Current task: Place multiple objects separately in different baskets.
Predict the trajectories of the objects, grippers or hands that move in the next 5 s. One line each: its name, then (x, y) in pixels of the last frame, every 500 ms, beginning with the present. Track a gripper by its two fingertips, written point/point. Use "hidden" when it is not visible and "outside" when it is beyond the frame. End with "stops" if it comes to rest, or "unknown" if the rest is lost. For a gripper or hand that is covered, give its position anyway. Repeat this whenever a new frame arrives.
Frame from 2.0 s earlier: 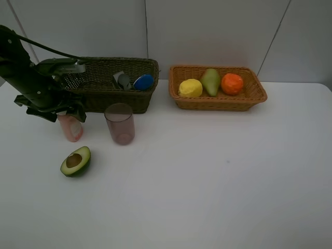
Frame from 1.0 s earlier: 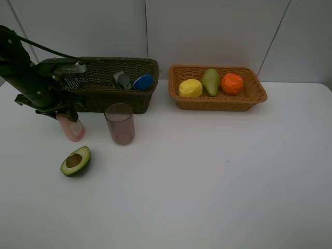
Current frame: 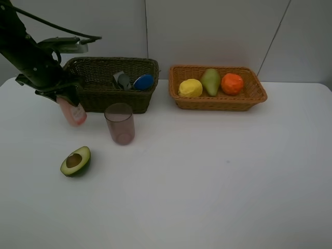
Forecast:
pink bottle with white cap: (72, 110) (74, 79) (76, 52) (80, 52) (86, 63) (90, 70) (93, 79) (109, 78) (111, 79) (112, 79) hidden
black robot gripper: (64, 103)/(77, 106) (66, 70)/(79, 74) (67, 43)/(81, 47) (73, 45)/(86, 49) (80, 56)/(91, 60) (79, 58)/(93, 63) (75, 57)/(95, 63) (73, 57)/(98, 66) (76, 61)/(101, 70) (87, 59)/(113, 69) (93, 72)/(120, 83)

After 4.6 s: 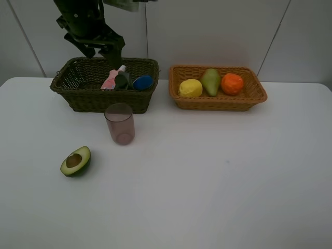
translucent brown cup: (120, 124) (120, 124) (120, 124) (120, 124) (120, 124) (120, 124) (121, 124) (122, 123) (125, 123) (128, 122) (124, 106)
black robot gripper: (90, 58)/(117, 69) (94, 78)/(121, 89) (98, 97)/(126, 109) (97, 105)/(125, 118) (98, 109)/(125, 121) (98, 114)/(124, 125) (99, 114)/(121, 123) (106, 116)/(118, 121) (113, 117)/(116, 119) (115, 117)/(118, 119) (110, 101)/(114, 102)

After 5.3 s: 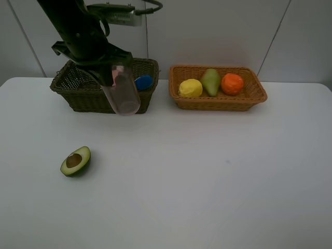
translucent brown cup: (120, 90) (105, 65) (88, 52) (82, 52) (84, 62) (76, 67) (78, 70) (80, 71) (82, 73) (82, 76) (82, 77)
black robot gripper: (105, 85)/(110, 87) (90, 58)/(95, 59) (71, 48)/(77, 49) (67, 49)/(71, 51) (70, 58)/(73, 60) (62, 65)/(65, 66) (65, 68)/(69, 69) (67, 68)/(71, 69) (66, 67)/(75, 70) (56, 63)/(83, 71) (55, 69)/(83, 75)

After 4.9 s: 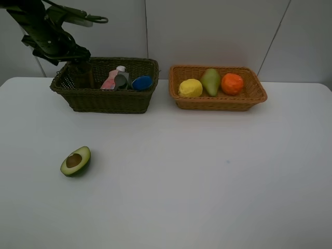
black robot gripper: (57, 65)/(84, 73) (49, 80)/(79, 84) (42, 94)/(74, 95) (45, 115)/(77, 116) (50, 139)/(82, 140) (55, 162)/(87, 165) (63, 168)/(94, 170) (64, 167)/(94, 169) (67, 165)/(89, 169) stops

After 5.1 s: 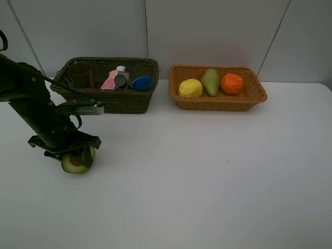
avocado half: (78, 159) (87, 145) (124, 111) (165, 79) (188, 70) (195, 72) (202, 75) (202, 74) (202, 74) (204, 74) (211, 80)
black robot gripper: (69, 163)/(89, 168) (76, 147)/(98, 154) (113, 113)/(135, 121) (155, 80)/(175, 89) (180, 71)/(197, 79) (192, 74)/(207, 80) (204, 76)/(216, 81) (204, 76)/(216, 82) (204, 76)/(216, 83) (203, 77)/(216, 84) (202, 81)/(215, 83)

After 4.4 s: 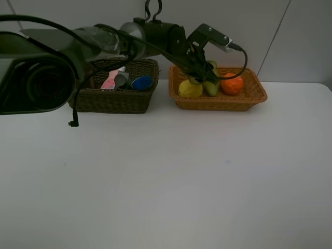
avocado half: (202, 73) (210, 79) (217, 85) (224, 91) stops
black robot gripper: (203, 76)/(216, 84) (202, 80)/(215, 83) (202, 84)/(215, 82) (201, 88)/(215, 80) (182, 65)/(200, 70) (162, 41)/(186, 59) (124, 35)/(151, 58) (45, 83)/(79, 94) outside outside outside

